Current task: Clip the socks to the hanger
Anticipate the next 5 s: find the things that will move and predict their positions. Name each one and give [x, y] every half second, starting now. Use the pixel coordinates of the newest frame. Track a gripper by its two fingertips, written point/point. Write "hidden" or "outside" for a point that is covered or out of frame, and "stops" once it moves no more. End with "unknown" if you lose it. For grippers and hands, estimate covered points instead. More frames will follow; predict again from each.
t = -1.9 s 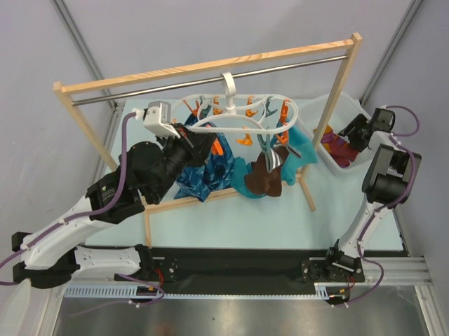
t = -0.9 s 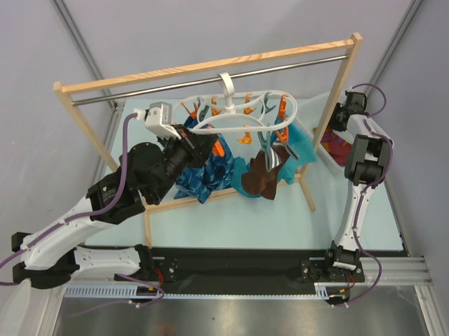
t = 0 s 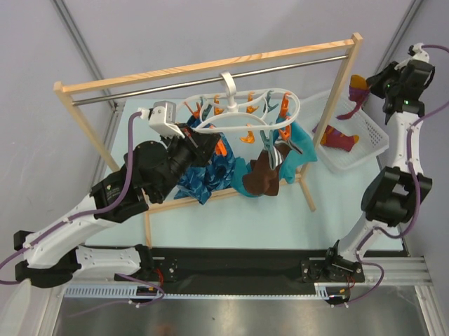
maroon sock with orange cuff: [356, 96] [383, 85] [335, 168] [245, 214] [239, 212] [238, 184] [238, 174] [237, 177] [241, 170] [247, 170] [254, 169]
robot's left gripper: [218, 135]/[218, 135] [217, 135]/[217, 135] [220, 136]/[220, 136] [221, 136]/[221, 136] [218, 139]/[218, 139] [218, 141]/[218, 141] [220, 141]/[220, 141] [219, 141]/[224, 141] [208, 146]/[226, 147] [187, 151]/[201, 153] [198, 151]/[214, 152]
robot's right gripper: [368, 81]/[368, 81] [411, 36]/[411, 36] [349, 128]/[349, 128] [236, 202]/[236, 202] [235, 176]/[235, 176] [240, 151]/[240, 151] [239, 147]/[239, 147] [237, 145]/[237, 145] [241, 141]/[241, 141] [261, 135]/[261, 135] [266, 137]/[266, 137]

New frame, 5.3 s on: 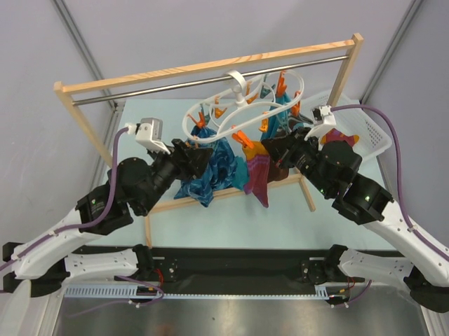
maroon sock with orange cuff: [257, 169] [258, 170] [257, 171] [255, 171] [255, 170] [246, 169] [234, 170] [235, 178] [232, 178] [234, 176] [228, 174]
robot's left gripper: [196, 148]/[211, 148] [208, 148]/[216, 148] [202, 150]/[212, 151] [200, 150]/[211, 151] [207, 149]/[222, 151] [207, 141]/[216, 142] [213, 140]/[216, 140] [214, 148]/[216, 148] [214, 150]/[215, 150] [213, 150]/[215, 150] [204, 150]/[213, 150]
robot's right gripper: [266, 139]/[266, 139] [264, 141]/[264, 141] [263, 142]/[263, 142] [261, 142]/[261, 142] [259, 141]/[259, 141] [258, 142]/[259, 142] [252, 158]/[264, 154] [223, 167]/[230, 163] [222, 159]/[227, 156] [217, 159]/[220, 156] [216, 157]/[216, 157]

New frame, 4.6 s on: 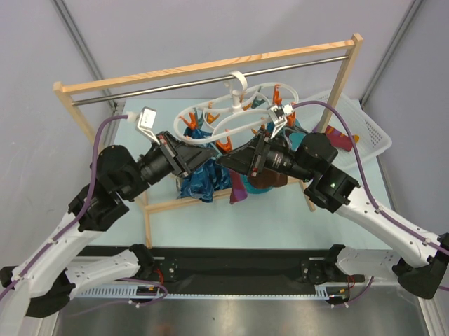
maroon sock with orange cuff: [235, 176] [226, 174] [229, 174] [228, 173] [227, 172] [227, 171] [229, 169] [231, 167] [230, 168] stops
white oval clip hanger: [236, 111] [237, 108] [233, 111] [233, 105] [233, 101] [233, 100] [234, 99] [235, 98] [234, 99] stops
robot's left gripper: [213, 150]/[215, 150] [201, 152]/[211, 151] [201, 156]/[209, 148] [200, 153]/[207, 144] [201, 149]/[209, 140] [204, 147]/[212, 140] [206, 143]/[210, 140] stops
robot's right gripper: [217, 159]/[219, 157] [216, 157]/[216, 157] [208, 160]/[208, 160] [213, 159]/[213, 158] [215, 156]/[215, 156] [214, 157]/[214, 156] [213, 155]/[213, 155] [211, 172]/[229, 156] [289, 147]/[303, 143] [358, 145]/[370, 152] [354, 119]/[369, 133]

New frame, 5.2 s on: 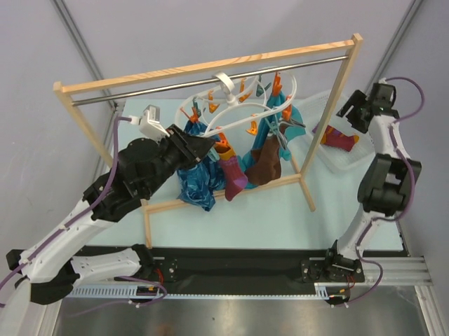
maroon sock with purple cuff: [337, 139] [337, 139] [337, 139] [337, 131] [337, 121] [334, 130] [333, 132] [333, 132] [332, 132] [332, 132] [339, 128]
robot's right gripper: [339, 115]/[353, 125] [317, 119]/[331, 123] [325, 127]/[326, 127] [346, 98]/[346, 98] [349, 92]/[349, 92] [338, 113]/[338, 113] [330, 118]/[342, 124] [324, 117]/[336, 120] [320, 127]/[329, 128] [327, 128]/[327, 128] [348, 106]/[348, 106]

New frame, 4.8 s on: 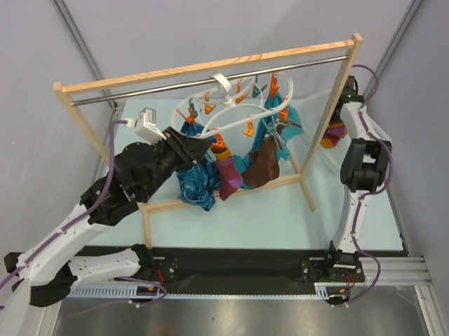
maroon sock with purple cuff: [334, 132] [345, 124] [320, 147] [265, 206] [230, 212] [236, 200] [228, 194] [225, 195] [222, 195] stops
robot's left gripper: [206, 144]/[210, 142] [208, 143]/[212, 142] [209, 144]/[213, 142] [210, 145]/[213, 143] [211, 147]/[214, 145] [209, 148]/[212, 146] [210, 148]/[213, 146] [210, 148]/[213, 146] [212, 148]/[215, 146] [212, 149]/[215, 146] [209, 155]/[218, 149]
robot's right gripper: [335, 120]/[335, 120] [373, 95]/[373, 95] [363, 102]/[363, 102] [274, 176]/[274, 176] [231, 200]/[231, 200] [232, 182]/[232, 182] [231, 177]/[231, 177] [228, 175]/[228, 175] [223, 174]/[223, 174] [222, 172]/[222, 172] [219, 168]/[219, 168]

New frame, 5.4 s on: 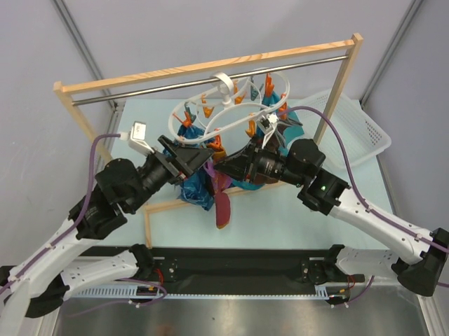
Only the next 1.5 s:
maroon sock with purple cuff: [220, 194] [210, 185] stops
robot's left gripper: [201, 159]/[212, 151] [178, 170]/[187, 170] [186, 194]/[199, 203] [206, 205]/[212, 215]
robot's right gripper: [215, 165]/[217, 162] [226, 183]/[241, 171] [262, 204]/[280, 196] [264, 204]/[276, 197]

